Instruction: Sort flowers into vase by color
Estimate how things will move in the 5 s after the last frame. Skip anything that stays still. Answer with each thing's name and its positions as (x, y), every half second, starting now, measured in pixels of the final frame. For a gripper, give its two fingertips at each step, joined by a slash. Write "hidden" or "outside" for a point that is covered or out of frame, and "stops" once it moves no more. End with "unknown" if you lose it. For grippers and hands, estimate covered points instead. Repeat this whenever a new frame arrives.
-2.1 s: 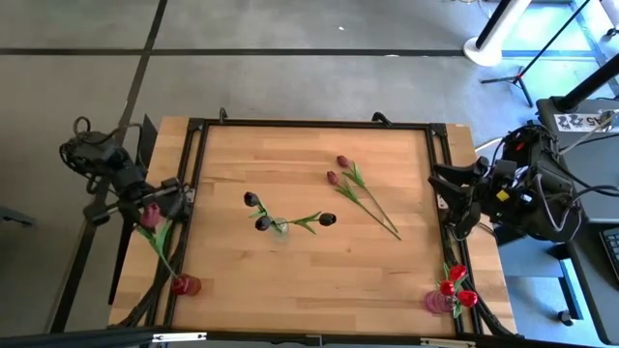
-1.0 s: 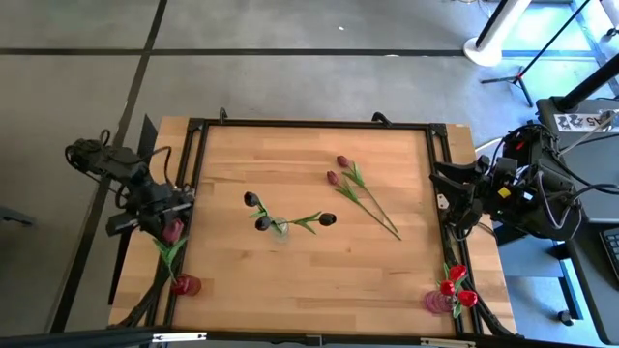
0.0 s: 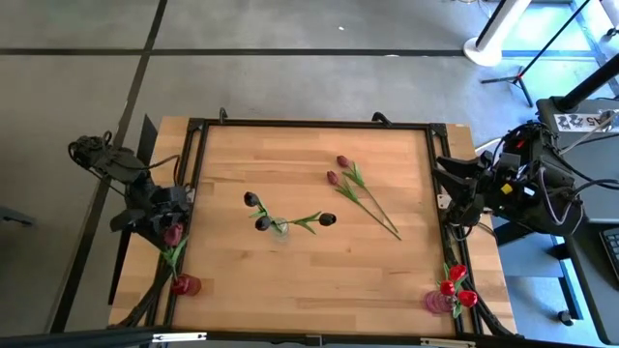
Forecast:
purple tulip: (172, 255) (177, 265) (183, 275) stops
purple tulip: (356, 200) (356, 200) (356, 200) (356, 200) (356, 200) (356, 200) (356, 200) (356, 200) (356, 200) (344, 179) (329, 156)
robot's left gripper: (174, 249)/(165, 251) (169, 252)/(162, 255) (152, 250)/(146, 250) (203, 182)/(197, 188) (245, 144)/(246, 149) (236, 107)/(236, 107) (228, 105)/(228, 105) stops
robot's right gripper: (432, 169)/(437, 159) (432, 169)/(437, 157) (430, 173)/(435, 160) (414, 175)/(420, 163) (383, 168)/(393, 160) (363, 170)/(371, 162) (349, 185)/(358, 178) (344, 195)/(351, 187) (344, 197)/(348, 191) (337, 186)/(337, 185) (313, 144)/(313, 144)

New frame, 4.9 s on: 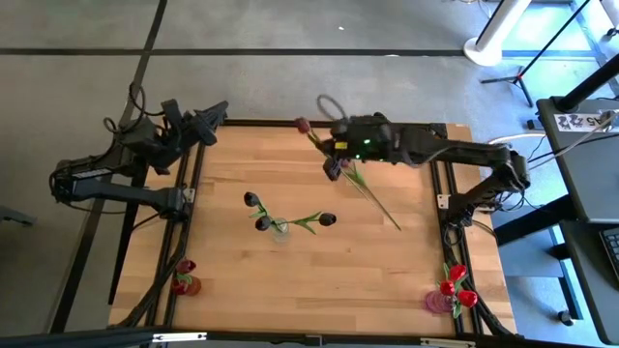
purple tulip: (332, 158) (320, 152) (310, 148) (305, 149) (299, 150) (234, 142) (207, 164) (188, 194) (169, 224) (164, 220) (173, 221)
robot's left gripper: (226, 102)/(227, 102) (256, 110)/(256, 116) (294, 120)/(296, 135) (299, 126)/(299, 141) (301, 138)/(301, 139) (239, 126)/(239, 126) (139, 160)/(139, 161) (166, 211)/(165, 211) (164, 219)/(163, 220) (181, 204)/(180, 205) (168, 211)/(167, 211)
robot's right gripper: (318, 149)/(318, 149) (302, 151)/(302, 151) (304, 142)/(304, 142) (301, 150)/(301, 149) (296, 154)/(299, 144) (322, 149)/(325, 125) (328, 137)/(335, 114) (329, 134)/(337, 112) (329, 138)/(338, 116) (331, 133)/(343, 113) (333, 129)/(347, 110)

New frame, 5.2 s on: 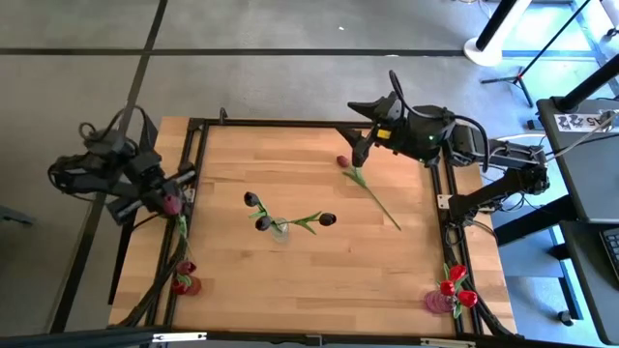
purple tulip: (184, 277) (184, 277) (184, 277) (184, 277) (184, 277) (184, 279) (184, 279) (184, 278) (181, 280) (172, 303) (170, 306)
purple tulip: (180, 223) (175, 232) (166, 217) (164, 226) (171, 240) (168, 263) (170, 272) (171, 271) (163, 270) (165, 265) (167, 263)
robot's left gripper: (180, 217)/(179, 217) (174, 228)/(173, 228) (164, 208)/(163, 209) (168, 217)/(168, 217) (172, 234)/(171, 234) (165, 261)/(164, 261) (167, 277)/(167, 277) (172, 270)/(165, 273) (161, 270)/(154, 273) (169, 262)/(165, 267) (162, 262)/(158, 266)

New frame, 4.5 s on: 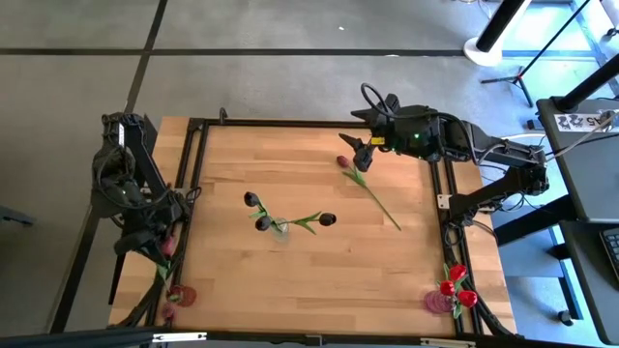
purple tulip: (165, 265) (167, 263) (168, 261) (167, 259) (162, 264) (158, 268) (151, 273) (142, 278) stops
purple tulip: (365, 187) (365, 187) (365, 187) (365, 187) (365, 187) (365, 187) (365, 187) (363, 185) (354, 177) (345, 170) (329, 164)
robot's left gripper: (169, 262)/(165, 267) (162, 262)/(158, 266) (175, 252)/(172, 257) (170, 252)/(168, 257) (157, 255)/(160, 259) (141, 260)/(146, 264) (141, 262)/(147, 268) (164, 246)/(170, 253) (212, 190)/(213, 194) (220, 153)/(225, 159) (237, 164)/(241, 175)
robot's right gripper: (340, 134)/(352, 114) (340, 134)/(353, 113) (344, 139)/(356, 118) (340, 142)/(353, 123) (334, 154)/(345, 137) (335, 159)/(348, 145) (341, 176)/(353, 165) (340, 176)/(352, 165) (340, 170)/(352, 162) (343, 169)/(346, 167) (311, 134)/(311, 134)

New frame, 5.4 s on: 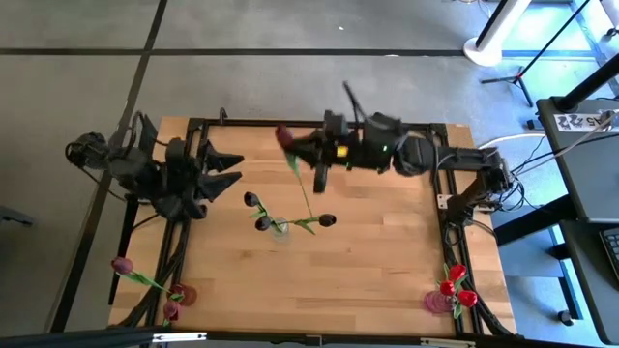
purple tulip: (294, 165) (292, 160) (292, 158) (290, 157) (232, 153) (186, 170) (189, 243) (171, 269) (168, 273) (165, 277) (158, 272)
robot's left gripper: (243, 158)/(241, 174) (280, 146)/(278, 165) (299, 141)/(300, 160) (297, 145)/(297, 147) (247, 130)/(247, 131) (197, 178)/(197, 178) (189, 258)/(189, 258) (178, 277)/(178, 277) (169, 276)/(169, 276) (171, 283)/(171, 283) (160, 278)/(160, 278)
robot's right gripper: (283, 136)/(283, 136) (281, 145)/(281, 145) (280, 144)/(280, 143) (280, 146)/(281, 141) (298, 143)/(303, 116) (297, 158)/(302, 134) (300, 167)/(306, 147) (296, 166)/(304, 149) (289, 175)/(297, 159) stops

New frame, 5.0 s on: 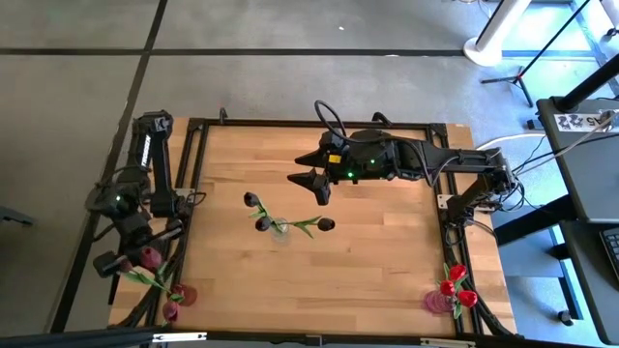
robot's left gripper: (160, 278)/(160, 278) (154, 279)/(148, 282) (161, 280)/(146, 285) (159, 274)/(140, 281) (189, 229)/(178, 241) (222, 210)/(221, 212) (238, 204)/(238, 204) (236, 202)/(236, 203) (244, 200)/(244, 201) (241, 212)/(240, 213) (241, 215)/(240, 216)
robot's right gripper: (288, 177)/(296, 162) (288, 175)/(297, 160) (288, 175)/(297, 160) (288, 175)/(296, 160) (282, 173)/(291, 156) (296, 164)/(296, 163) (349, 176)/(349, 174) (361, 181)/(362, 179) (381, 183)/(382, 180) (381, 190)/(382, 188) (379, 207)/(379, 204)

